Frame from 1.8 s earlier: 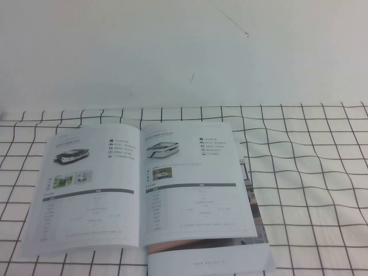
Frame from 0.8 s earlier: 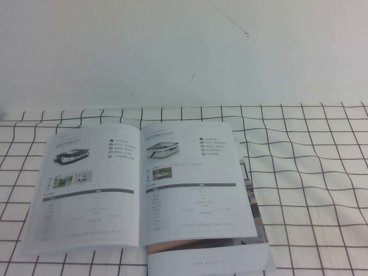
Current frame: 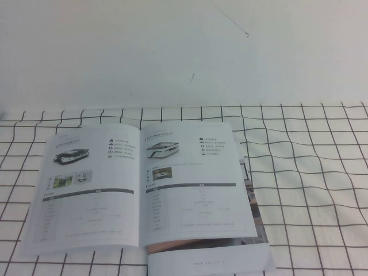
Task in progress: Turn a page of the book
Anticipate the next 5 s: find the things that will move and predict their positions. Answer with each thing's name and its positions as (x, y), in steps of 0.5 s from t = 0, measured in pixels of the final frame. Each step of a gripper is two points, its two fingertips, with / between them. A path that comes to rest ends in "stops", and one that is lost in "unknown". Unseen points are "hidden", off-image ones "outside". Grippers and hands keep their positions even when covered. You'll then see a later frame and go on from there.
robot's left gripper: outside (5, 197)/(5, 197) (87, 175)/(87, 175) (99, 167)/(99, 167) (101, 186)/(101, 186) (97, 188)/(97, 188) (124, 173)/(124, 173) (125, 192)/(125, 192) stops
robot's right gripper: outside outside outside (359, 157)/(359, 157) (254, 169)/(254, 168) (231, 169)/(243, 166) (230, 178)/(244, 176) (227, 179)/(246, 176) (221, 186)/(240, 186) (202, 173)/(219, 176) (188, 159)/(201, 166)

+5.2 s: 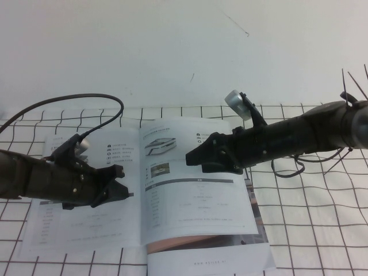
open white product booklet: (140, 186) (140, 186) (139, 185) (139, 185) (139, 185) (137, 185) (139, 186) (139, 186) (135, 185) (130, 183) (139, 180)
robot's right gripper: (189, 160)/(203, 166) (225, 181)/(243, 183) (211, 184)/(229, 185) (190, 163)/(205, 168) (196, 166)/(212, 169) (219, 181)/(238, 180) (190, 164)/(205, 168) (206, 168)/(223, 169) (219, 185)/(237, 182) (192, 177)/(209, 178) (185, 162)/(202, 164)

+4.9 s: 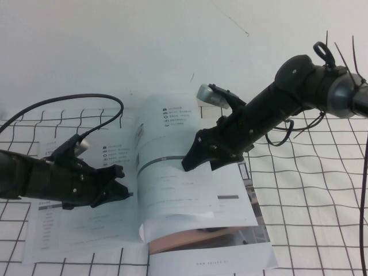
robot's left gripper: (126, 194)/(126, 194) (126, 194)/(126, 194) (126, 194)/(126, 194) (137, 190)/(137, 190) (130, 182)/(130, 182) (106, 159)/(106, 159) (118, 202)/(118, 202) (169, 196)/(169, 196) (156, 196)/(156, 196) (135, 192)/(135, 192) (120, 206)/(120, 206)
robot's right gripper: (187, 166)/(204, 167) (164, 145)/(178, 151) (143, 98)/(149, 109) (134, 126)/(144, 131) (126, 131)/(136, 135) (126, 131)/(136, 135) (126, 130)/(137, 134) (126, 132)/(136, 136) (126, 134)/(135, 138) (124, 120)/(132, 123) (182, 161)/(189, 156)

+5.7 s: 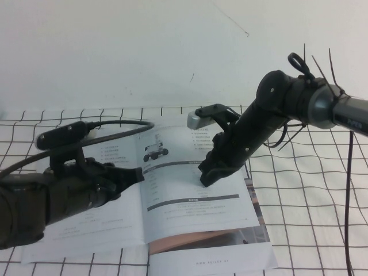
robot's left gripper: (123, 176)/(123, 176) (126, 214)/(126, 214) (126, 148)/(126, 148) (50, 83)/(50, 83) (31, 172)/(31, 172) (46, 185)/(46, 185) outside (8, 245)/(8, 245) outside outside outside
robot's right gripper: (206, 180)/(206, 180) (227, 151)/(227, 151) outside outside outside outside stops

